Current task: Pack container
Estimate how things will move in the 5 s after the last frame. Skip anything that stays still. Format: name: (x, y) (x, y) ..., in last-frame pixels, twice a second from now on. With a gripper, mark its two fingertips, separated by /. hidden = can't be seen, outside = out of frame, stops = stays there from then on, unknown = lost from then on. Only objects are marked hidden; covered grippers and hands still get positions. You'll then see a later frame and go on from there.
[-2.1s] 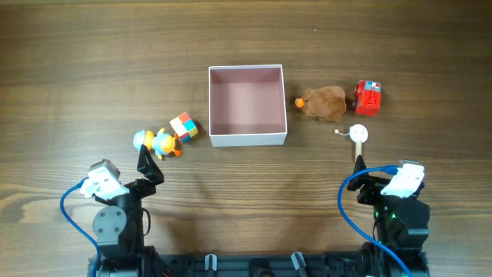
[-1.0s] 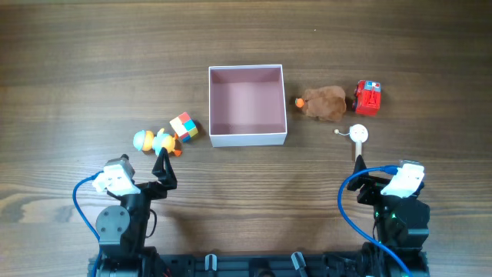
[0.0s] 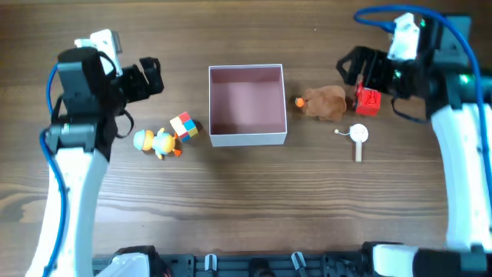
brown plush animal: (323, 103) (323, 103) (323, 103) (308, 80) (265, 87) (230, 92) stops
robot's left gripper: (117, 71)/(157, 63) (115, 90)/(152, 84) stops
robot's right gripper: (338, 65)/(374, 75) (314, 91)/(350, 96) (325, 99)/(326, 99) (292, 70)/(294, 70) (234, 81)/(237, 81) (227, 87)/(241, 90) (219, 85)/(244, 85) (298, 52)/(334, 57) (359, 75)/(393, 87) (358, 95)/(379, 102) (366, 103)/(382, 107)

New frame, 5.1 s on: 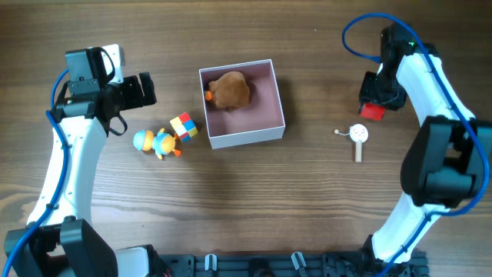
red toy truck: (374, 102) (329, 96) (283, 89) (257, 86) (259, 91) stops
robot's left gripper: (114, 90)/(152, 85) (114, 90)/(152, 85) (114, 90)/(152, 85) (114, 90)/(152, 85) (114, 90)/(152, 85) (114, 90)/(152, 85) (129, 93)/(164, 88) (136, 94)/(168, 85) (172, 119)/(195, 110) (170, 132)/(194, 120) (172, 130)/(189, 122)
robot's right gripper: (366, 100)/(383, 104) (283, 83)/(301, 78) (250, 92)/(266, 89) (251, 95)/(267, 92) (249, 93)/(269, 88) (315, 74)/(347, 73) (362, 105)/(396, 116) (352, 136)/(384, 147) stops

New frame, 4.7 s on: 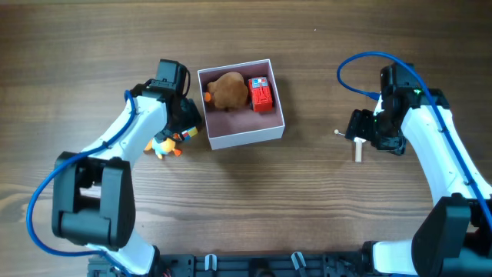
multicolored puzzle cube: (184, 127) (181, 127) (180, 103) hidden (231, 128) stops
yellow and blue toy duck: (157, 143) (157, 143) (159, 141) (159, 141) (159, 141) (159, 141) (159, 141) (159, 141) (159, 141) (162, 138) (200, 128)
robot's left gripper: (168, 132)/(193, 120) (173, 127)/(188, 121) (167, 92)/(186, 87) (216, 103)/(237, 102) (213, 117)/(234, 116) (164, 127)/(196, 122) (141, 146)/(168, 130) (151, 154)/(169, 133) (153, 151)/(162, 131) (159, 138)/(165, 134) (199, 90)/(199, 90)

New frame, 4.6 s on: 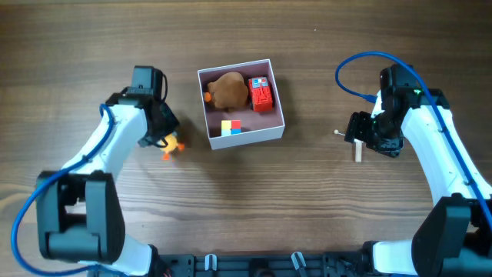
yellow and blue toy duck: (162, 137) (209, 125) (257, 114) (263, 121) stops
white rattle drum with wooden handle: (357, 140) (357, 140) (357, 140) (357, 140) (357, 140) (357, 140) (357, 140) (358, 140) (360, 140) (347, 128) (285, 98)
robot's left gripper: (160, 133)/(164, 131) (224, 88)/(224, 88) (258, 106)/(258, 107) (268, 115)/(272, 122) (262, 105)/(273, 125) (152, 72)/(187, 72) (102, 88)/(143, 73) stops
robot's right gripper: (348, 139)/(374, 149) (346, 135)/(373, 146) (356, 118)/(385, 135) (357, 118)/(385, 135) (356, 119)/(385, 135) (358, 121)/(391, 137) (356, 143)/(374, 151) (354, 146)/(372, 154) (356, 151)/(364, 154) (356, 140)/(358, 141) (267, 104)/(270, 103)

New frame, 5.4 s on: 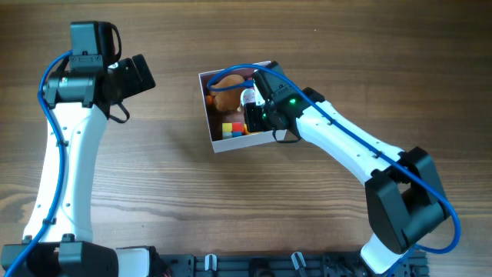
white rattle drum with wooden handle: (248, 105) (246, 109) (243, 113) (241, 116) (240, 118) (238, 122) stops
robot's right gripper: (248, 120)/(251, 120) (242, 127)/(256, 125) (251, 106)/(251, 106) (248, 121)/(248, 121) (243, 106)/(243, 106) (242, 115)/(243, 115) (366, 72)/(370, 73) (362, 75)/(406, 83) (365, 57)/(410, 63) (416, 106)/(471, 117) (373, 155)/(417, 161)

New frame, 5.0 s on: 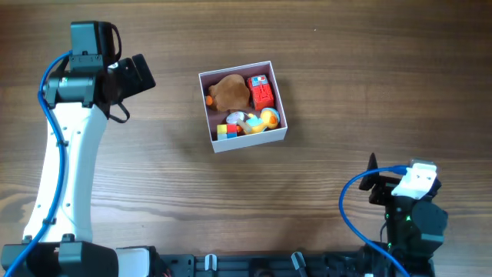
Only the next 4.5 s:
robot's left gripper: (102, 88)/(143, 73) (102, 88)/(143, 73) (102, 88)/(143, 73) (76, 91)/(124, 74) (106, 157)/(146, 144) (121, 163)/(158, 154) (126, 162)/(162, 154) stops

